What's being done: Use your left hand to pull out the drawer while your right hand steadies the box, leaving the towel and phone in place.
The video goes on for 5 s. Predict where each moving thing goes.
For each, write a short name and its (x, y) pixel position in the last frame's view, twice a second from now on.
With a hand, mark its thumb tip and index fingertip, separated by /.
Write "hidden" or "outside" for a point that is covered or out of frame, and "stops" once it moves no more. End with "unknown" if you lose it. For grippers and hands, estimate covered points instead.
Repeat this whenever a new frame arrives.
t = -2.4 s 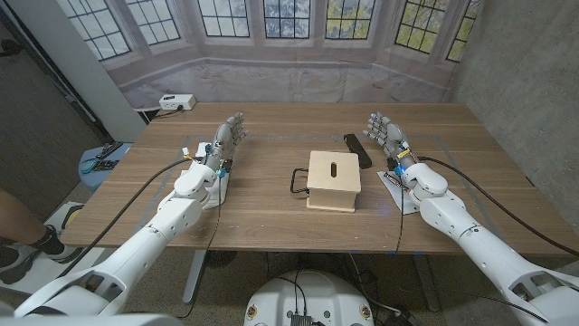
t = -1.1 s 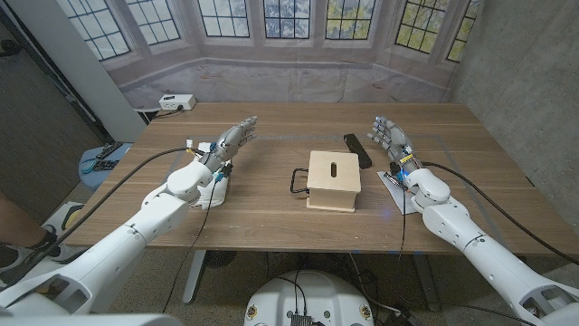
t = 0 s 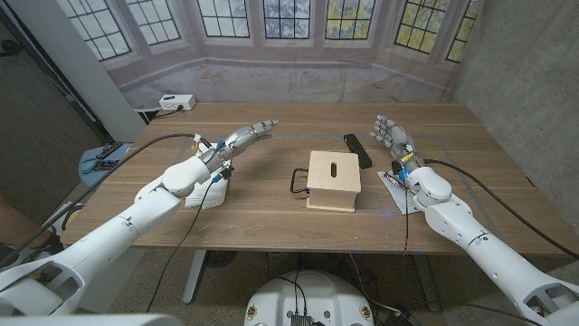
left robot hand: (271, 136)/(278, 122) (276, 142)/(284, 129) (281, 148)/(290, 137) (281, 149)/(292, 142) (278, 148)/(291, 146) (274, 145)/(289, 149) (276, 145)/(287, 151) (277, 145)/(285, 153) (279, 146)/(284, 156) (282, 150)/(286, 160) (285, 155)/(289, 165)
right robot hand: (370, 134)/(378, 117) (372, 135)/(380, 117) (374, 136)/(381, 118) (374, 136)/(382, 119) (376, 138)/(383, 121) (377, 139)/(385, 122) (379, 140)/(387, 123) (380, 141)/(389, 124) (381, 142)/(391, 125) (384, 143)/(394, 126) (388, 143)/(398, 127)

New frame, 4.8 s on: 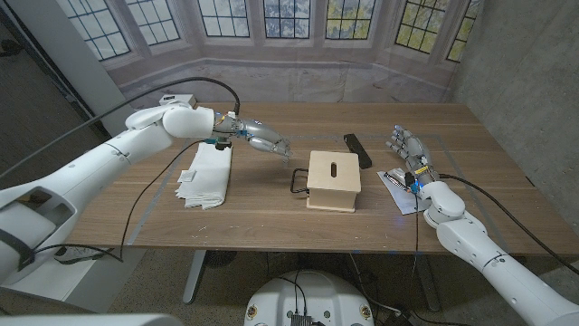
red-fronted drawer with black handle: (324, 183) (324, 183) (324, 183) (324, 183) (324, 183) (324, 183) (323, 183) (319, 182) (316, 182) (313, 181) (310, 181)
left robot hand: (283, 153)/(287, 163) (289, 158)/(292, 168) (294, 162)/(297, 174) (297, 165)/(298, 178) (298, 167)/(299, 180) (299, 169)/(299, 182) (299, 170)/(298, 183) (294, 170)/(293, 184) (289, 172)/(288, 186) (285, 175)/(285, 187) (281, 174)/(281, 187)
right robot hand: (386, 143)/(395, 127) (391, 143)/(401, 127) (395, 145)/(405, 128) (398, 145)/(408, 128) (399, 144)/(409, 127) (399, 145)/(409, 128) (399, 145)/(409, 128) (398, 145)/(408, 128) (397, 147)/(408, 131) stops

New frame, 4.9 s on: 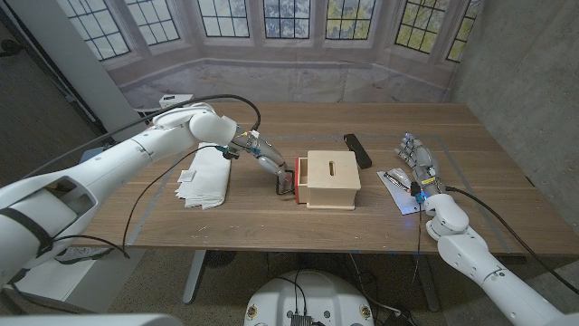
red-fronted drawer with black handle: (310, 181) (307, 181) (304, 181) (301, 181) (298, 180) (297, 180) stops
left robot hand: (281, 174)/(281, 187) (278, 173)/(278, 187) (276, 173)/(275, 187) (272, 174)/(272, 187) (269, 175)/(268, 188) (269, 176)/(267, 188) stops
right robot hand: (394, 150)/(406, 134) (393, 149)/(405, 134) (393, 151)/(404, 135) (392, 152)/(404, 136) (391, 152)/(403, 137) (387, 148)/(396, 132) (382, 142)/(388, 125) (377, 140)/(381, 122) (371, 137)/(372, 121) (355, 132)/(355, 123) (338, 136)/(343, 127)

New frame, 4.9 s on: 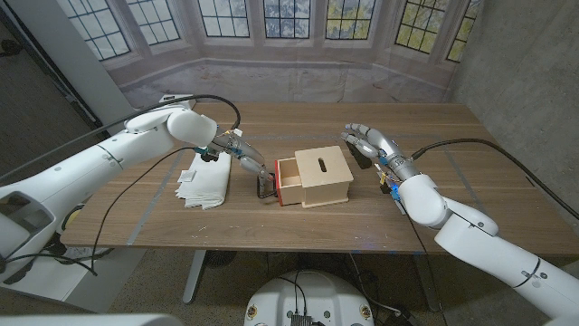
right robot hand: (341, 135)/(346, 126) (327, 140)/(334, 130) (318, 147)/(323, 136) (311, 154)/(316, 141) (309, 157)/(314, 145) (310, 161)/(317, 150) (310, 162)/(316, 151) (309, 162)/(315, 152) (308, 163)/(314, 152) (312, 159)/(316, 149) (315, 155)/(319, 145)

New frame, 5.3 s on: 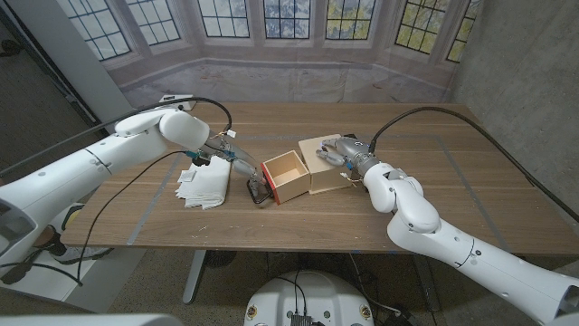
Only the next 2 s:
left robot hand: (260, 179)/(255, 194) (256, 176)/(252, 192) (252, 173)/(251, 189) (252, 171)/(251, 187) (251, 168)/(252, 182)

